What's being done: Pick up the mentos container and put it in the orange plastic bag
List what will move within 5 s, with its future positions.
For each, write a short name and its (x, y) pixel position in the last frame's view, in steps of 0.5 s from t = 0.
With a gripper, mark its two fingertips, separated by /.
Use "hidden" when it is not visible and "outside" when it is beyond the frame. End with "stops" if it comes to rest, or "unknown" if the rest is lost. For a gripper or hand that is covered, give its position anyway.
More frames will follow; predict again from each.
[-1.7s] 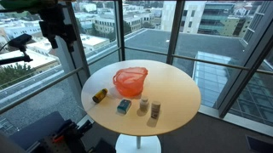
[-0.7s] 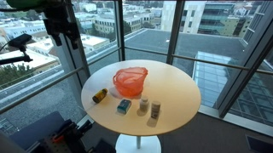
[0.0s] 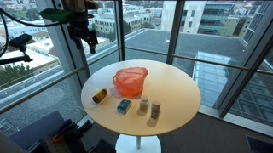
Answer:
gripper: (93, 54)/(80, 50) (95, 57)/(83, 53) (101, 63)/(90, 58) (117, 74)/(107, 67) (126, 83)/(119, 73) (126, 83)/(119, 74) (127, 83)/(117, 76) (131, 91)/(121, 83) (130, 98)/(119, 90) (129, 98)/(119, 91) (130, 100)/(118, 94)

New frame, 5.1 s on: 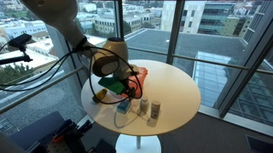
blue mentos container: (124, 106) (124, 106) (124, 106) (125, 104) (125, 100) (122, 89) (121, 84) (120, 82) (121, 80) (124, 76) (127, 76)
gripper: (130, 101)/(118, 95) (130, 104)/(119, 98) (130, 107)/(119, 101) (129, 108)/(121, 104) (130, 104)/(122, 100) (127, 91)/(119, 87) (126, 85)/(118, 81) (125, 85)/(117, 81) (126, 83)/(118, 79) (129, 78)/(122, 75) (131, 76)/(124, 73)

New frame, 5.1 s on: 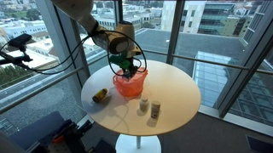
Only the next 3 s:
blue mentos container: (127, 76) (126, 79) (126, 81) (127, 84) stops
gripper: (131, 77)/(125, 74) (130, 80)/(124, 77) (129, 83)/(122, 80) (131, 83)/(121, 78) (129, 80)/(119, 75) (129, 73)/(118, 69) (128, 69)/(117, 64)

